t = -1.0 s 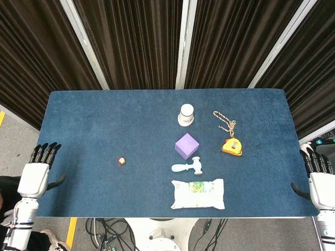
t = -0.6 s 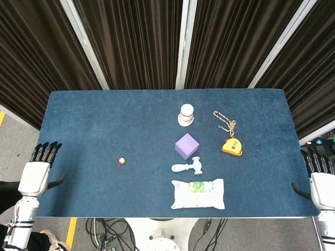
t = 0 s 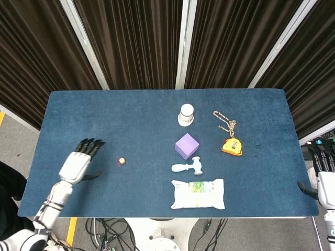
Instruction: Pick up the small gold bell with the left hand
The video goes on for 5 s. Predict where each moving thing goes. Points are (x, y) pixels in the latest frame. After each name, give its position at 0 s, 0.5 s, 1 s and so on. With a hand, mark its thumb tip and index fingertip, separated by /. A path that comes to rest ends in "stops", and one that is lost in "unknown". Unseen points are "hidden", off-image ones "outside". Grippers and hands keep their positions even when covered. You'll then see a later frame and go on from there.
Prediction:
small gold bell: (122, 161) (122, 161) (122, 161) (122, 161) (122, 161) (122, 162) (122, 162) (122, 161) (122, 159) (117, 152) (117, 155)
left robot hand: (102, 172)/(105, 142) (120, 169)/(126, 144) (122, 169)/(128, 152) (122, 165)/(125, 157) (121, 163)/(123, 159) (120, 163)/(122, 159) (120, 162)/(122, 159) (120, 162)/(122, 159) (120, 160)/(121, 157) (114, 154)/(115, 151) (115, 157)/(116, 153)

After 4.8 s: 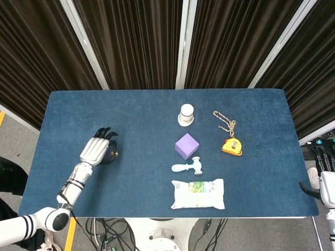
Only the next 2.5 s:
left robot hand: (114, 155)/(115, 152) (117, 159)/(118, 156) (116, 157)/(117, 153) (116, 155)/(117, 151) (117, 156)/(120, 150) (115, 155)/(119, 130)

